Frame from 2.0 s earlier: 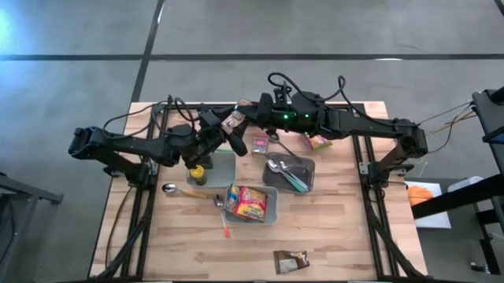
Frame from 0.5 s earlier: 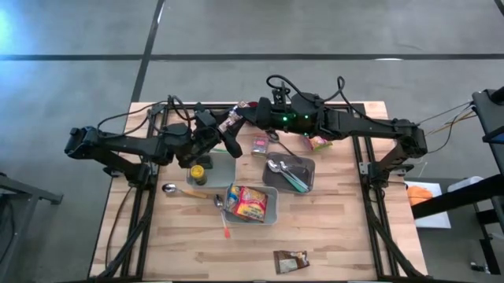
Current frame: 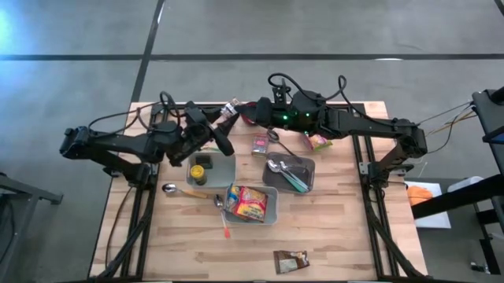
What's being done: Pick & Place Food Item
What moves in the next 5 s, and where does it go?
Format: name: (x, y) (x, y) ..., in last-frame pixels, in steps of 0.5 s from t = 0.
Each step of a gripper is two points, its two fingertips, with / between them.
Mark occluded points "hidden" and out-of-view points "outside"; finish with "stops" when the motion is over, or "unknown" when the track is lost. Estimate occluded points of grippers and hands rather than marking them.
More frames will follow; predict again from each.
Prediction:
clear pink salt shaker: (225, 112) (222, 126) (219, 149) (220, 166) (221, 166) (223, 164) (224, 166) (225, 167) (225, 169) stops
robot's left gripper: (230, 105)/(238, 113) (221, 120)/(227, 128) (216, 148)/(220, 156) (216, 163)/(219, 171) (221, 165)/(223, 174) (222, 163)/(223, 171) (226, 164)/(226, 172) (225, 164)/(226, 172) (224, 163)/(225, 171) (221, 167)/(222, 175) (222, 167)/(223, 175)
robot's right gripper: (236, 107)/(241, 111) (239, 110)/(247, 112) (254, 117)/(263, 113) (275, 120)/(284, 114) (292, 121)/(299, 114) (297, 127)/(304, 118) stops

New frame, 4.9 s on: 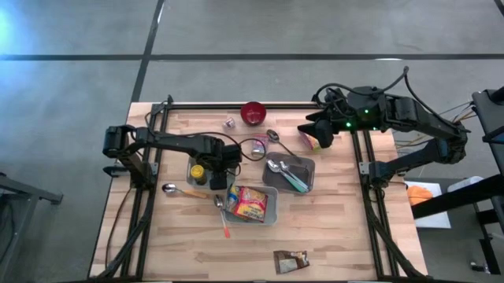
robot's left gripper: (222, 167)/(222, 175) (223, 165)/(224, 177) (223, 164)/(225, 178) (217, 161)/(219, 176) (219, 128)/(226, 142) (222, 108)/(229, 119) (225, 116)/(230, 127) (225, 118)/(230, 129) (224, 120)/(229, 131) stops

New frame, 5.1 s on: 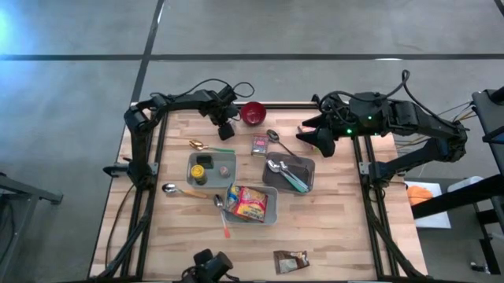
robot's left gripper: (224, 124)/(227, 131) (225, 125)/(227, 129) (223, 129)/(225, 133) (219, 134)/(224, 140) (219, 125)/(232, 130) (219, 122)/(234, 124) (219, 126)/(233, 128) (224, 126)/(232, 127) (223, 132)/(232, 134) (224, 132)/(231, 135) (224, 139)/(229, 142)
robot's right gripper: (296, 136)/(302, 125) (296, 140)/(302, 128) (296, 140)/(302, 128) (296, 140)/(302, 128) (297, 142)/(301, 130) (297, 142)/(301, 130) (297, 146)/(301, 133) (298, 147)/(302, 134) (298, 147)/(302, 134) (299, 150)/(302, 137) (297, 154)/(299, 136)

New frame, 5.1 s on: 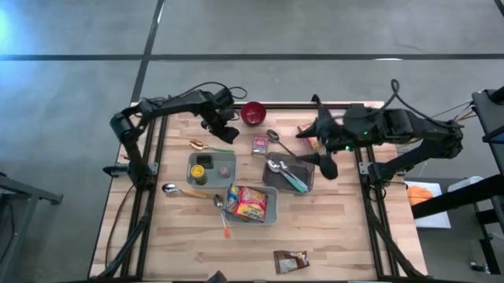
clear pink salt shaker: (224, 129) (228, 147) (228, 169) (231, 170) (233, 172) (236, 172) (243, 153) (266, 115) (295, 102) (294, 119) (270, 138)
robot's left gripper: (226, 141)/(231, 144) (228, 153)/(228, 157) (230, 176)/(225, 181) (233, 179)/(227, 184) (235, 180)/(228, 185) (236, 180)/(229, 184) (237, 169)/(223, 178) (226, 112)/(220, 128) (225, 111)/(220, 126) (237, 110)/(236, 129) (250, 123)/(249, 143)
robot's right gripper: (296, 159)/(296, 139) (268, 176)/(263, 153) (246, 178)/(239, 156) (239, 184)/(230, 161) (238, 186)/(230, 167) (237, 183)/(231, 170) (244, 166)/(240, 152) (266, 116)/(268, 102) (304, 102)/(307, 92) (305, 124)/(301, 119) (276, 137)/(272, 136)

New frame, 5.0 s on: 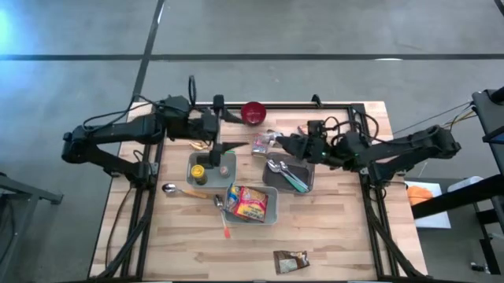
clear pink salt shaker: (270, 138) (266, 140) (263, 142) (261, 145) (260, 145) (259, 148) (253, 147) (239, 148) (220, 163) (216, 175) hidden
robot's left gripper: (250, 123)/(249, 143) (252, 130)/(249, 156) (259, 132)/(255, 159) (260, 134)/(257, 157) (259, 138)/(257, 154) (259, 143)/(257, 156) (258, 145)/(256, 157) (235, 139)/(236, 149) (217, 157)/(218, 165) (219, 176)/(217, 184) (223, 174)/(222, 183)
robot's right gripper: (276, 137)/(272, 136) (269, 138)/(266, 138) (266, 140)/(261, 141) (264, 141)/(260, 142) (264, 142)/(260, 143) (264, 143)/(260, 144) (266, 142)/(259, 143) (264, 144)/(259, 143) (268, 143)/(262, 141) (270, 148)/(263, 145) (270, 148)/(263, 146)

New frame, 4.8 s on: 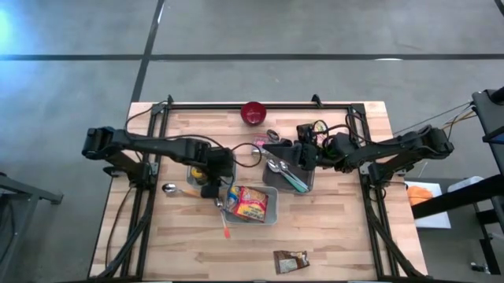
robot's left gripper: (222, 176)/(221, 184) (224, 174)/(224, 183) (224, 173)/(224, 181) (221, 177)/(221, 185) (222, 178)/(221, 186) (222, 174)/(221, 190) (224, 175)/(223, 188) (204, 182)/(202, 193) (202, 193)/(200, 205) (209, 177)/(209, 188) (209, 179)/(210, 190)
robot's right gripper: (270, 148)/(263, 146) (270, 147)/(263, 146) (269, 143)/(262, 143) (269, 143)/(262, 143) (269, 144)/(262, 143) (269, 144)/(262, 144) (269, 144)/(262, 144) (268, 147)/(262, 146) (283, 146)/(289, 144) (287, 141)/(297, 135) (279, 145)/(285, 141)

